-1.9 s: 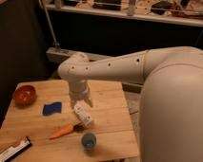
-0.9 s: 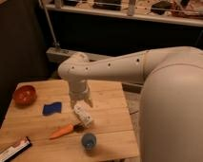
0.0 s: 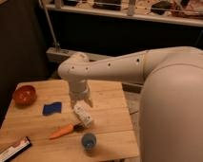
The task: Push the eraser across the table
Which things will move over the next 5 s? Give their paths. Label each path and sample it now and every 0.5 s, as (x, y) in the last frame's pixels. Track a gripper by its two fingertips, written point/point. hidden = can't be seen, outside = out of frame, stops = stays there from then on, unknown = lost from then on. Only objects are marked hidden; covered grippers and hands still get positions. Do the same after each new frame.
robot's right gripper: (72, 106)/(92, 104) (72, 106)/(92, 104) (66, 103)/(85, 98) (54, 110)/(69, 103) (44, 114)/(46, 113) (39, 117)/(41, 116) (36, 123)/(37, 122) (30, 132)/(31, 131) (33, 130)/(35, 129) (33, 129)/(34, 128) (24, 129)/(26, 128)

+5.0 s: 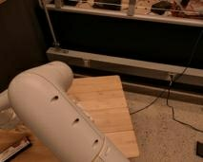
robot's right gripper: (24, 129)/(26, 128) (19, 129)/(21, 128) (16, 134)/(17, 132) (14, 138)/(15, 137) (14, 138)/(15, 137) (17, 141)/(18, 140) (17, 145)/(18, 143) (16, 150)/(17, 148) (10, 135)/(12, 133) (8, 134)/(10, 133) (11, 137)/(13, 136)

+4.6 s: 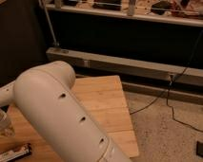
black and white board eraser: (13, 155) (13, 155) (13, 155) (13, 155) (13, 155) (14, 156) (16, 158) (19, 159) stops
robot's right gripper: (9, 135)/(11, 134) (12, 138)/(13, 137) (16, 139)/(18, 138) (10, 145)/(11, 144) (10, 150)/(11, 148) (11, 153)/(13, 152) outside (13, 155)/(15, 154) (15, 154)/(17, 152) (15, 157)/(16, 156) (16, 155)/(18, 154)

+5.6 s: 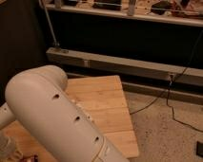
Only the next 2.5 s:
robot's right gripper: (17, 159)/(18, 158) outside (13, 156)/(14, 155) (16, 157)/(17, 156) outside outside

